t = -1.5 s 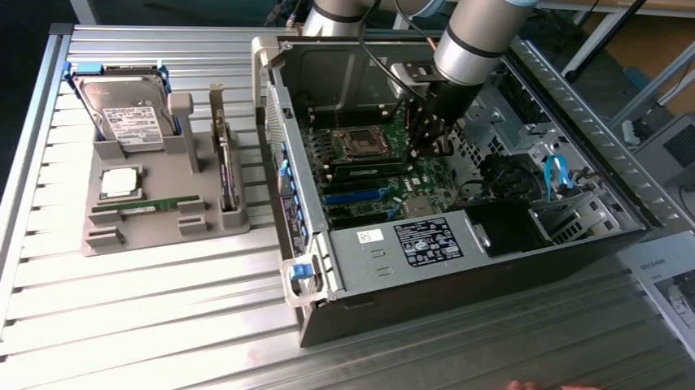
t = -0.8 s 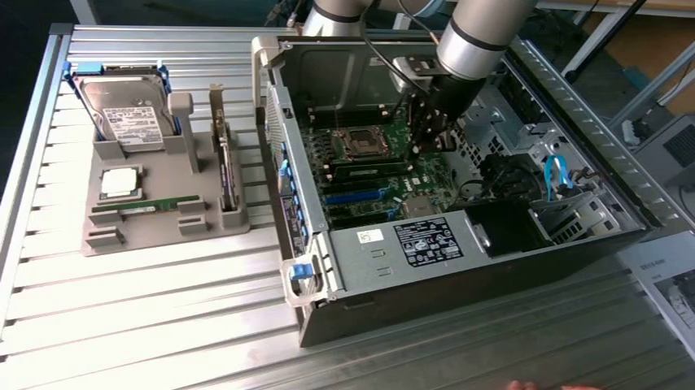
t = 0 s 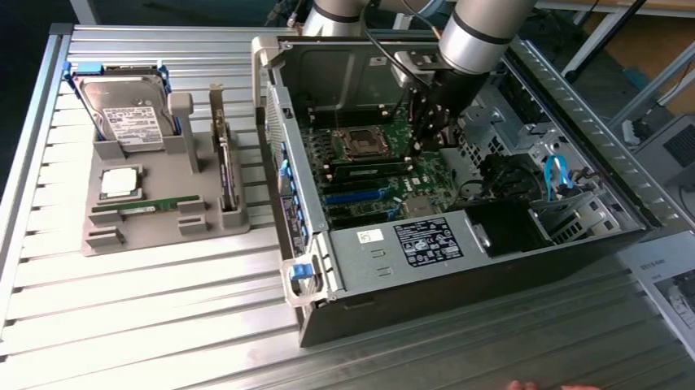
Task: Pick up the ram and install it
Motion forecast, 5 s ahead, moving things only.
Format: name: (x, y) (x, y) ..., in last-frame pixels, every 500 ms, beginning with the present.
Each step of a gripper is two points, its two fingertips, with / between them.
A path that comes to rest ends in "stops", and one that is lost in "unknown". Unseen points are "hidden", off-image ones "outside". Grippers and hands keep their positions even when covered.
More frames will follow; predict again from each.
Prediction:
black two-finger gripper: (413, 156)/(412, 153) (403, 156)/(402, 153) (393, 156)/(392, 153) (383, 156)/(382, 153) (373, 157)/(372, 154) (365, 158)/(364, 154) (358, 158)/(357, 155) (353, 159)/(352, 156) stops

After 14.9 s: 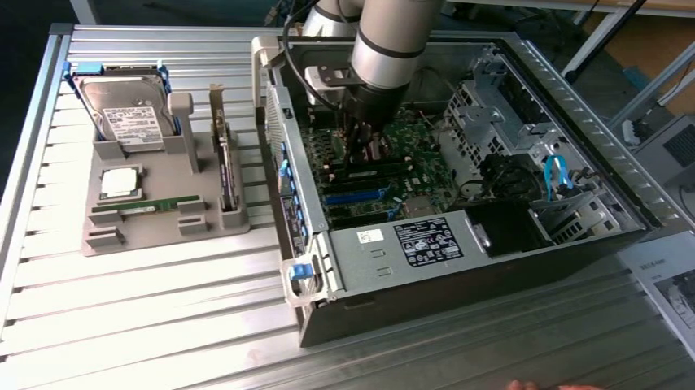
black two-finger gripper: (346, 168)/(345, 165) (347, 167)/(346, 163) (348, 166)/(347, 162) (348, 164)/(347, 161) (349, 162)/(348, 158) (350, 157)/(349, 154) (352, 152)/(350, 149) (353, 148)/(352, 144) (354, 143)/(353, 140) (355, 138)/(354, 135) (356, 133)/(355, 130)

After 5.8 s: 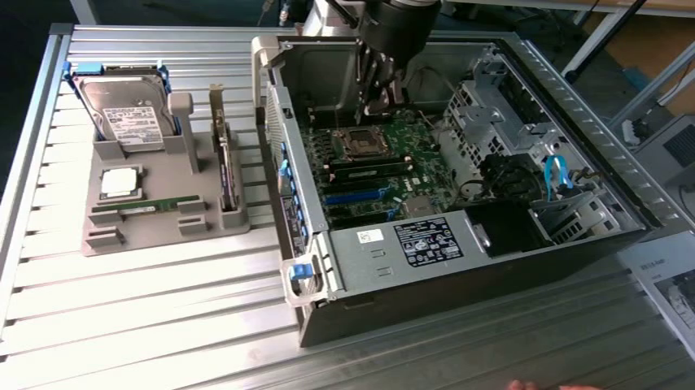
black two-finger gripper: (358, 125)/(357, 121) (360, 125)/(359, 121) (364, 125)/(363, 121) (368, 125)/(367, 121) (373, 125)/(372, 121) (378, 125)/(377, 121) (382, 125)/(381, 121) (387, 125)/(386, 121) stops

